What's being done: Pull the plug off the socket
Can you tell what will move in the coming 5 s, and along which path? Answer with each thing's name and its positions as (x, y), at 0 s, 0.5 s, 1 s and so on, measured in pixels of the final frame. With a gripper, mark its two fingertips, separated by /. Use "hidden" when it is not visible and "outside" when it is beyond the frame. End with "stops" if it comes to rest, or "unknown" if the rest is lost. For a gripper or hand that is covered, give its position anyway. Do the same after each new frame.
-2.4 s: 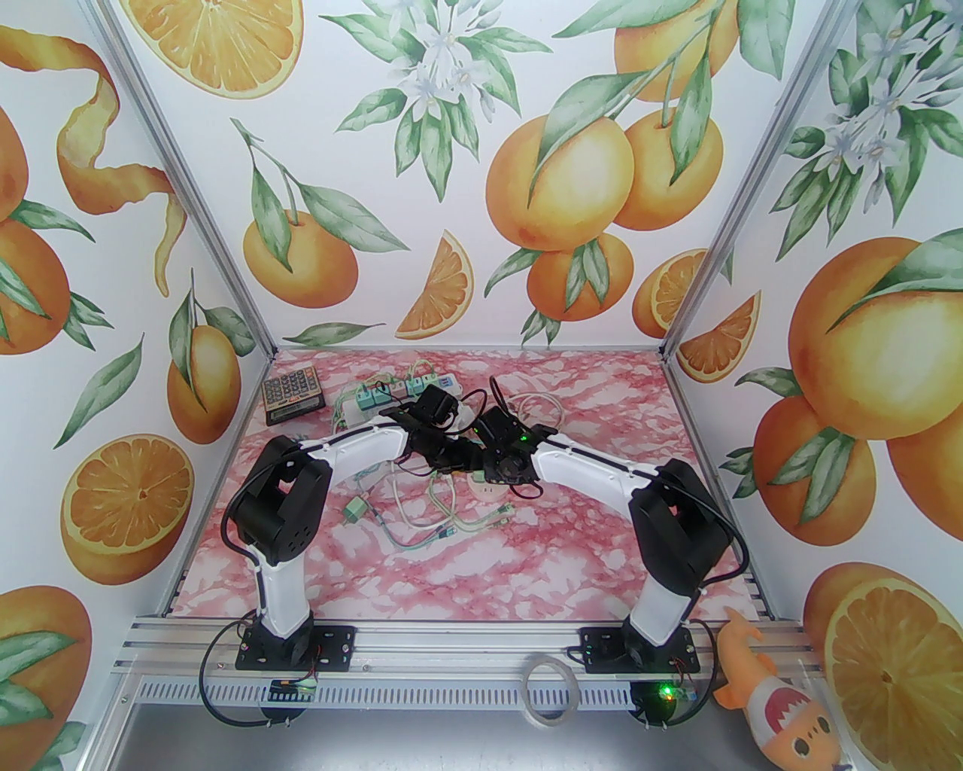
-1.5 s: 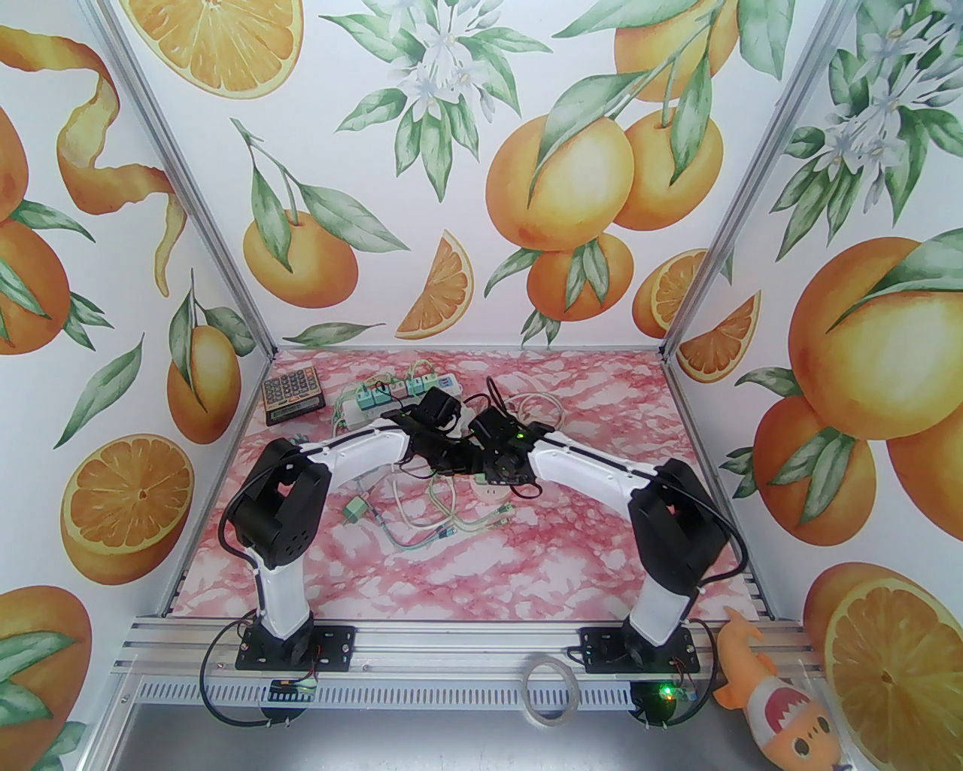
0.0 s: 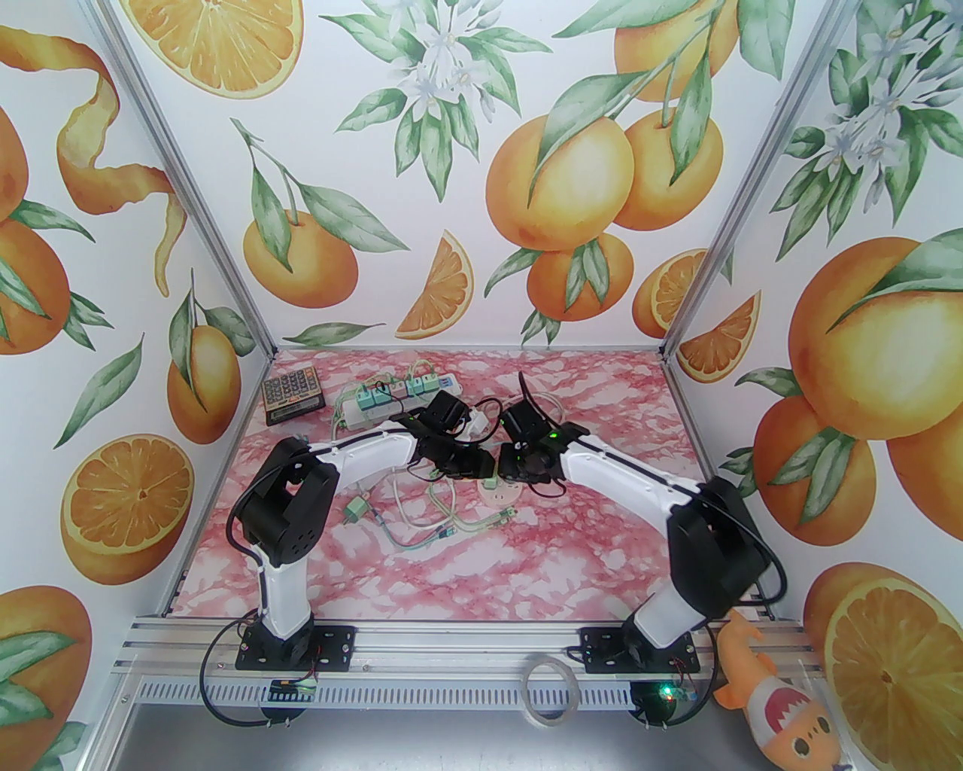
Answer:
left gripper: (489, 477)/(491, 464) (487, 481)/(488, 466) (484, 485)/(486, 468) (456, 468)/(456, 443) (408, 447)/(405, 422) (399, 449)/(396, 422) (398, 451)/(395, 423) (408, 455)/(406, 429) (456, 491)/(459, 467) (489, 496)/(495, 474) (492, 492)/(498, 473)
right gripper: (503, 480)/(503, 465) (499, 472)/(499, 457) (495, 464)/(495, 449) (487, 474)/(487, 459) (494, 530)/(492, 515) (410, 560)/(413, 545) (394, 564)/(397, 542) (462, 526)/(459, 499) (516, 496)/(519, 473) (520, 485)/(526, 467) (507, 485)/(512, 470)

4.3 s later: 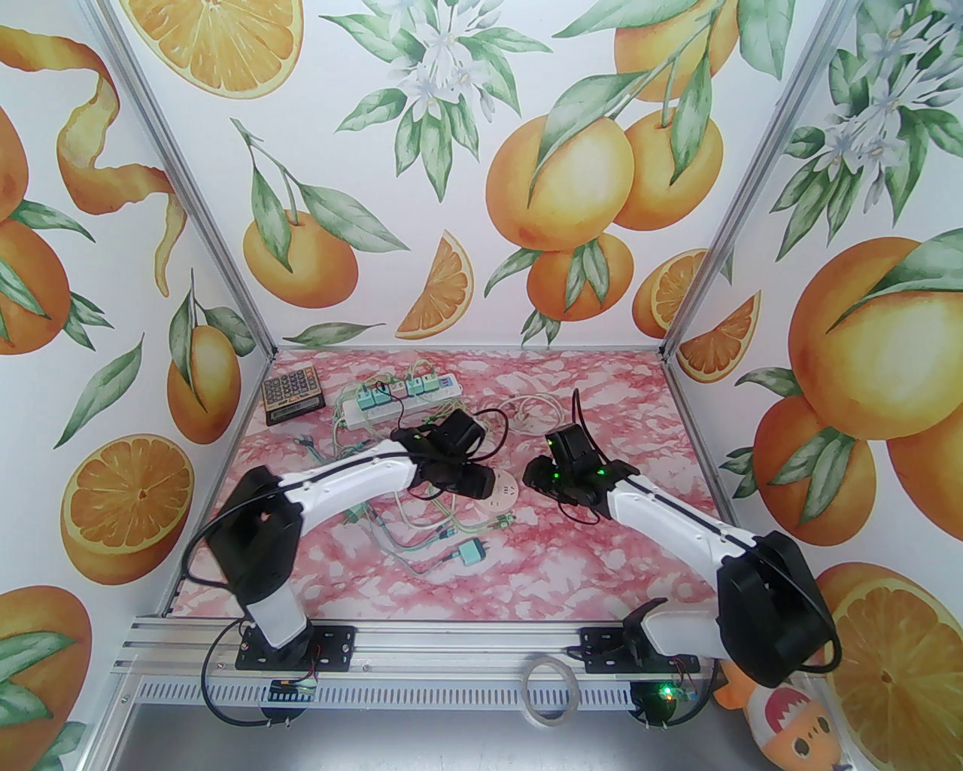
right gripper: (525, 485)/(531, 465) (512, 485)/(517, 469) (505, 484)/(510, 469) (503, 482)/(508, 467) (502, 481)/(506, 466) (499, 480)/(504, 465) (498, 480)/(503, 465) (497, 481)/(502, 466) (497, 482)/(501, 467) stops

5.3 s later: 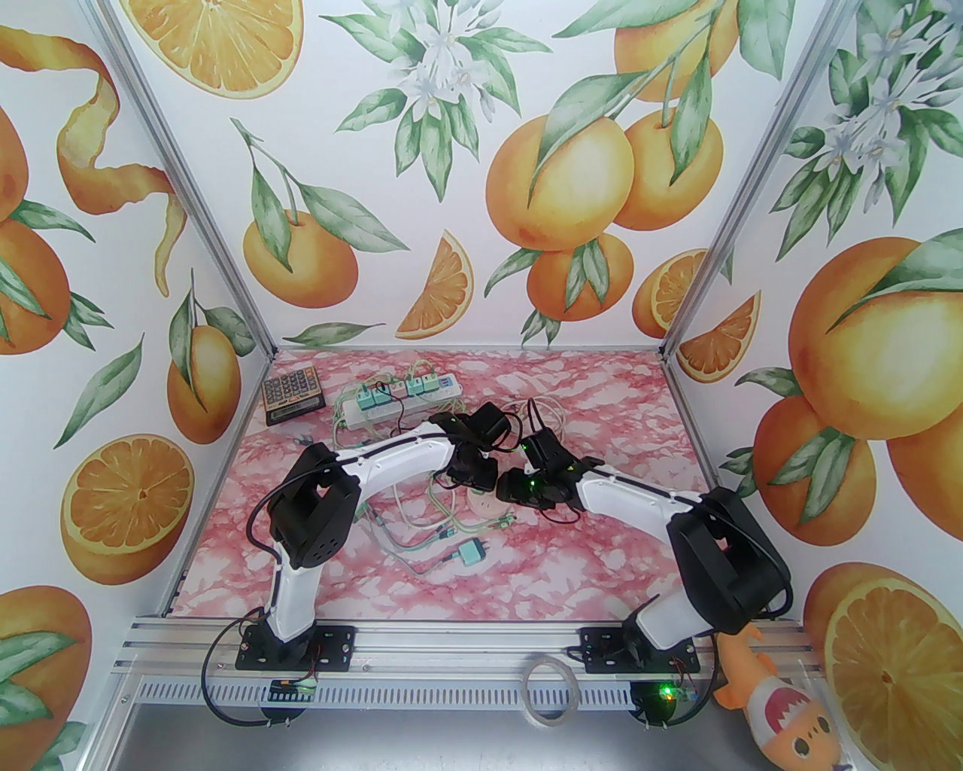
left gripper: (484, 492)/(492, 476) (483, 492)/(491, 476) (481, 492)/(489, 477) (480, 489)/(486, 474) (480, 491)/(487, 476) (480, 487)/(486, 473) (478, 484)/(484, 470) (460, 464)/(466, 449) (430, 469)/(436, 456) (400, 513)/(410, 503) (379, 546)/(394, 540)
right gripper: (498, 498)/(501, 480) (494, 497)/(498, 480) (492, 495)/(497, 479) (492, 494)/(497, 477) (492, 494)/(497, 477) (492, 494)/(497, 477) (492, 494)/(497, 477) (491, 489)/(495, 471) (496, 478)/(499, 457) (507, 464)/(511, 442) (513, 454)/(518, 432)

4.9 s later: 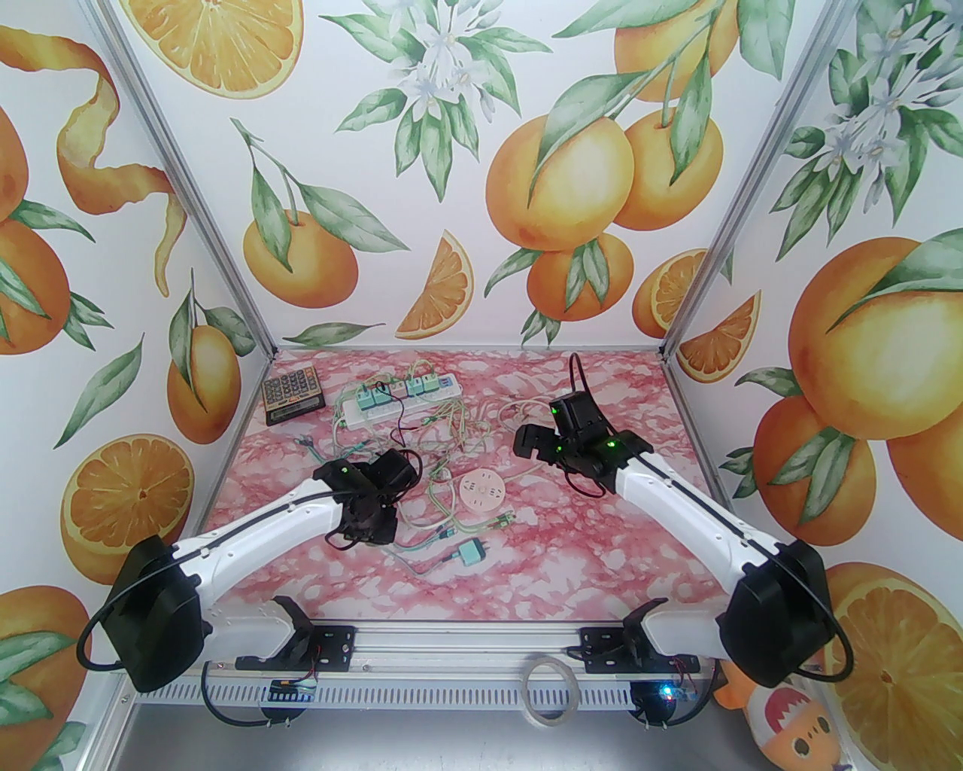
round pink socket: (481, 489) (481, 489) (481, 489) (481, 489) (481, 489) (481, 489) (486, 491) (496, 494) (501, 494) (522, 484) (540, 475)
light green plug: hidden (381, 544) (387, 544) (387, 544) (387, 544) (387, 544) (394, 563) stops
light green plug: hidden hidden (355, 509) (355, 509) (355, 509) (355, 509) (375, 516) (385, 524) (388, 524) (392, 523) (399, 521)
white power strip with plugs: (402, 399) (402, 399) (402, 399) (402, 399) (402, 399) (402, 399) (413, 406) (427, 408) (441, 411) (456, 413) (468, 416)
left gripper: (378, 545)/(391, 538) (386, 544)/(403, 536) (413, 495)/(414, 468) (365, 425)/(359, 401) (362, 410)/(356, 390) (358, 396)/(352, 379) (388, 411)/(386, 396) (405, 416)/(402, 401) (420, 414)/(417, 401) (435, 415)/(431, 401) (441, 413)/(437, 397)
right gripper: (515, 453)/(519, 431) (509, 458)/(513, 435) (498, 471)/(501, 448) (480, 480)/(482, 456) (484, 479)/(486, 454) (487, 477)/(490, 452) (486, 476)/(489, 450) (483, 480)/(486, 455) (476, 506)/(475, 480) (495, 493)/(496, 467) (513, 478)/(515, 453)

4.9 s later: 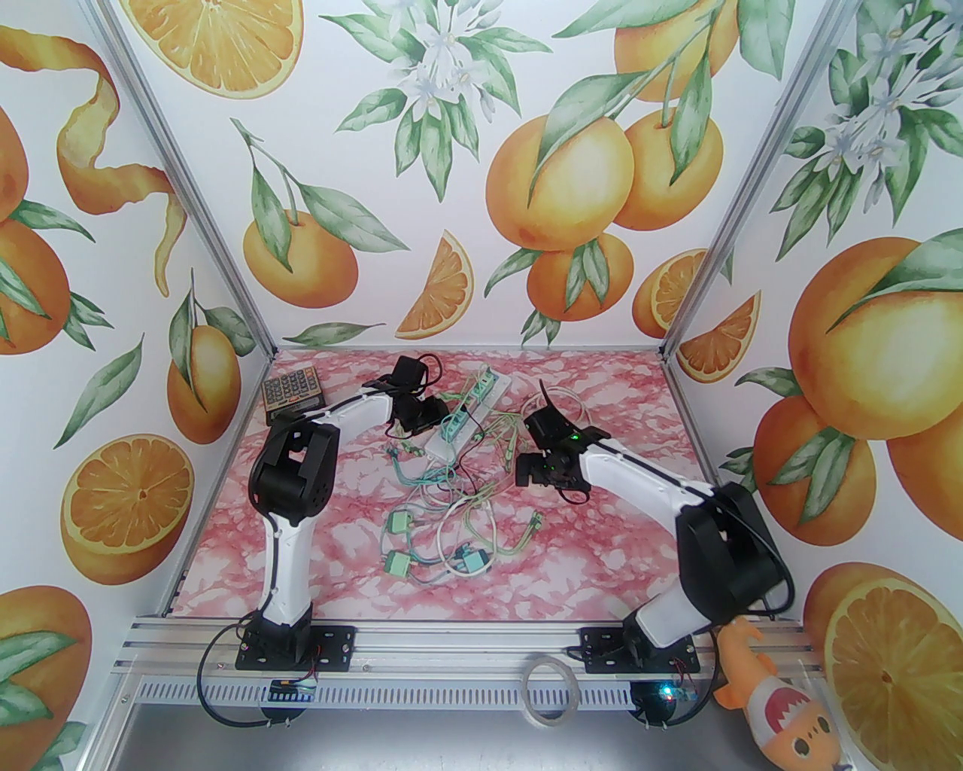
left gripper: (447, 416)/(442, 402) (425, 406)/(422, 385) (436, 419)/(437, 399) (447, 433)/(451, 413) (454, 440)/(460, 421) (457, 441)/(463, 422) (459, 440)/(465, 422) (458, 437)/(465, 417) stops
right gripper: (518, 485)/(519, 459) (502, 460)/(504, 436) (495, 448)/(498, 426) (488, 436)/(492, 415) (483, 429)/(487, 410) (479, 427)/(484, 412) stops

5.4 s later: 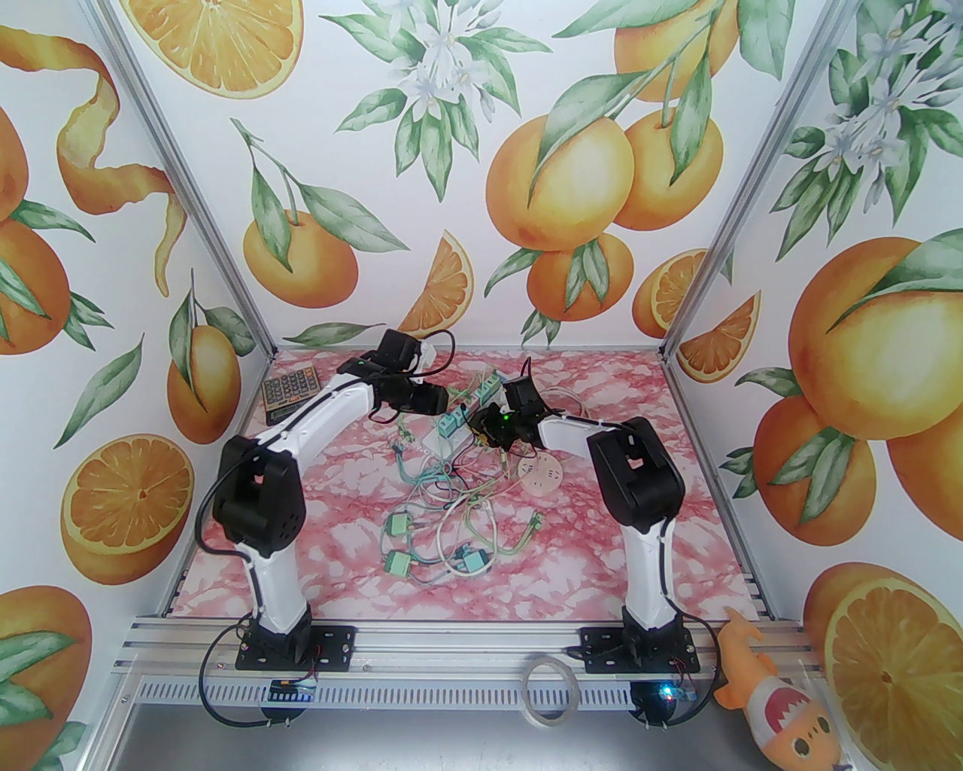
left gripper: (441, 414)/(447, 393) (438, 415)/(444, 395) (435, 416)/(441, 396) (434, 418)/(440, 399) (437, 423)/(442, 405) (440, 427)/(444, 411) (441, 431)/(446, 415) (442, 434)/(447, 418) stops

